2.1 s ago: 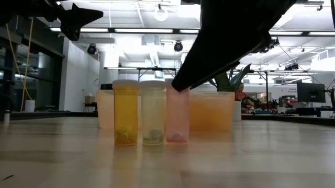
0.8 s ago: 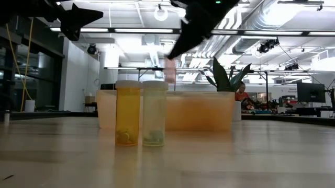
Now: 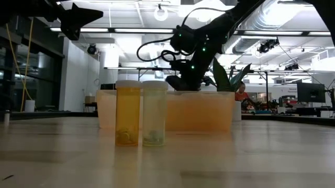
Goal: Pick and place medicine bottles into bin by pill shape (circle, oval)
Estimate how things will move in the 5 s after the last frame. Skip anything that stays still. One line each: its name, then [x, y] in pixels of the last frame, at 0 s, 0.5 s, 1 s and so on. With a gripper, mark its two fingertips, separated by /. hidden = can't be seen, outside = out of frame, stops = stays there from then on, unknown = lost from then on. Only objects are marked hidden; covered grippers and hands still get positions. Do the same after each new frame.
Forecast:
robot's left gripper: [104, 12]/outside [104, 12]/outside [104, 13]/outside [104, 13]/outside [104, 14]/outside [104, 17]/[99, 1] [104, 17]/[99, 1] [108, 15]/outside outside outside [155, 61]/[146, 50]
robot's right gripper: [177, 100]/[180, 99] [181, 102]/[185, 101] [182, 103]/[187, 102] [183, 88]/[191, 86] [176, 31]/[180, 39] outside/[195, 4] outside/[195, 4] outside/[194, 4] outside/[194, 8] stops

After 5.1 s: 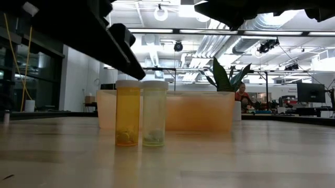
orange pill bottle: [128, 113] [128, 113] [131, 113] [131, 113] [131, 113] [131, 113] [131, 113] [127, 112] [137, 57] [152, 42] [162, 81]
robot's left gripper: [155, 64]/[147, 53] [157, 85]/[148, 77] [163, 84]/[157, 77] [158, 63]/[153, 55] [159, 63]/[154, 55] [158, 79]/[152, 71] [159, 76]/[153, 69] [158, 75]/[155, 71] [128, 32]/[127, 30] [148, 40]/[150, 38] [167, 77]/[170, 77]
robot's right gripper: outside/[194, 8] outside/[194, 9] outside/[194, 9] outside/[194, 9] outside/[194, 10] outside/[194, 10] outside/[194, 10] outside/[194, 10] outside/[194, 10] outside/[193, 10] [191, 3]/[191, 15]

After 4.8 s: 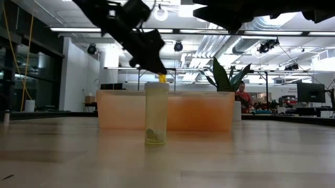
robot's left gripper: [159, 70]/[161, 69] [171, 84]/[174, 84] [168, 90]/[172, 89] [166, 95]/[170, 94] [166, 95]/[172, 93] [151, 51]/[158, 46] [119, 9]/outside [106, 4]/outside [107, 6]/outside stops
robot's right gripper: [191, 1]/[192, 13] [191, 3]/[191, 16] [191, 3]/[191, 16] [191, 3]/[191, 16] [191, 3]/[191, 16] [191, 4]/[191, 17] [191, 3]/[191, 16] outside/[190, 9] [170, 27]/[171, 39] [152, 71]/[157, 78] [152, 66]/[156, 74]

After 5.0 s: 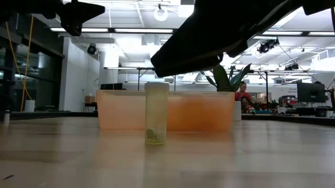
pale yellow pill bottle: [157, 113] [157, 113] [156, 113] [156, 99] [164, 46] [184, 69] hidden hidden hidden hidden hidden
robot's left gripper: [107, 7]/outside [107, 8]/outside [107, 10]/outside [107, 10]/outside [107, 11]/outside [107, 11]/outside [107, 11]/outside [107, 11]/outside [107, 11]/outside [107, 11]/outside [108, 15]/[104, 1]
robot's right gripper: [152, 66]/[156, 74] [150, 95]/[155, 96] [145, 86]/[149, 89] [147, 89]/[150, 92] [160, 26]/[160, 30] [179, 54]/[182, 54] [185, 91]/[189, 91] [186, 92]/[190, 92] [187, 99]/[193, 99] [185, 89]/[194, 90] [183, 44]/[187, 50]

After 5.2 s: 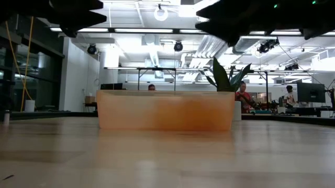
robot's left gripper: [107, 17]/[106, 5] [101, 14]/[101, 11] [93, 31]/[93, 31] [94, 46]/[94, 46] [85, 42]/[85, 42] stops
robot's right gripper: [193, 17]/[194, 28] [195, 11]/[195, 22] [195, 11]/[195, 23] [195, 12]/[195, 24] [196, 12]/[195, 25] outside/[213, 10] [257, 16]/[257, 16] [260, 19]/[260, 19] [260, 40]/[260, 40] [261, 47]/[261, 47] [261, 47]/[261, 47]

